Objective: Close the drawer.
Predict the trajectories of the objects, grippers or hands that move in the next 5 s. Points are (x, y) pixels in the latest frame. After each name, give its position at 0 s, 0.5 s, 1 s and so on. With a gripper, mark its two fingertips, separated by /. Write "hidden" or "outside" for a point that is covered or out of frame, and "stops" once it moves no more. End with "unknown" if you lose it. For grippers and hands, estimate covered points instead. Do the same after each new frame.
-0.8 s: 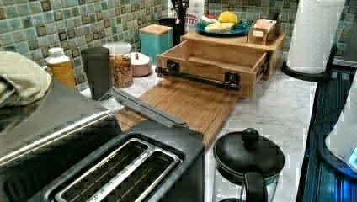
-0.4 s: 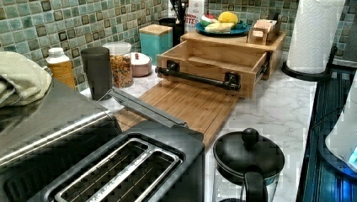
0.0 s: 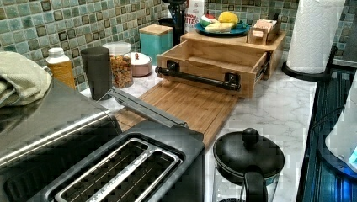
wooden drawer with black handle: (215, 67) (215, 67) (215, 67) (215, 67) (215, 67) (215, 67) (216, 66) (219, 62) (226, 56) (230, 53) (232, 51)
black robot gripper: (177, 23)/(179, 23) (182, 48)/(184, 47) (185, 67)/(188, 66) (186, 76)/(188, 75) (186, 86)/(189, 84) (187, 88)/(190, 87) (188, 86)/(191, 84) (194, 81)/(197, 80) (205, 73)/(207, 71) (210, 68)/(213, 67) (214, 65)/(216, 64)

